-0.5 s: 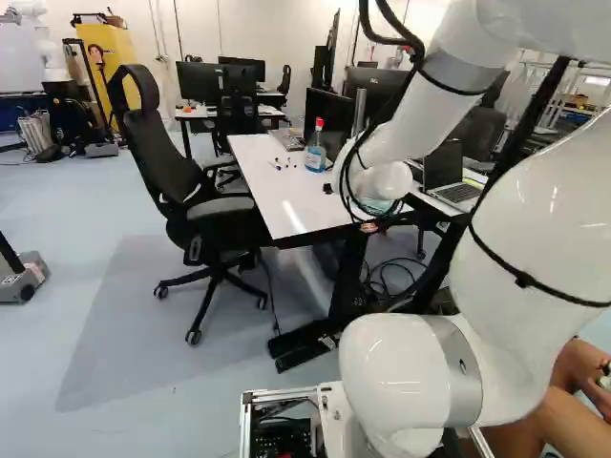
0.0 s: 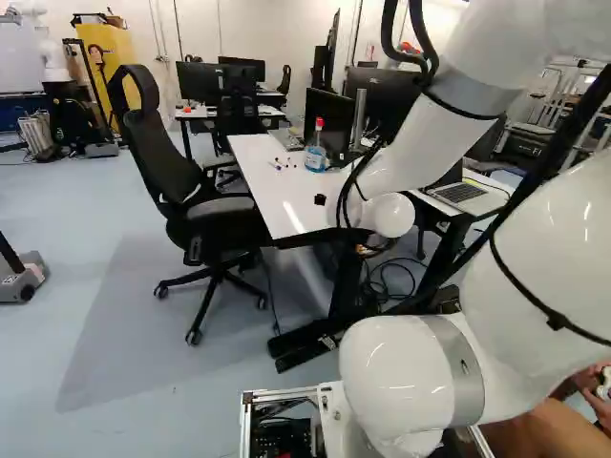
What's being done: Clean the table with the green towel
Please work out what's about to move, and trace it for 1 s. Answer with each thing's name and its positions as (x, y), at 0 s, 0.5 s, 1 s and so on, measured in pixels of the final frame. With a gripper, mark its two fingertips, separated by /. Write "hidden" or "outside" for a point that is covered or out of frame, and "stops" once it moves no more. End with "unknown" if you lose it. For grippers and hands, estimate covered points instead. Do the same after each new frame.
robot's right gripper: (321, 199)/(360, 201) (316, 206)/(357, 206) (314, 209)/(355, 209)

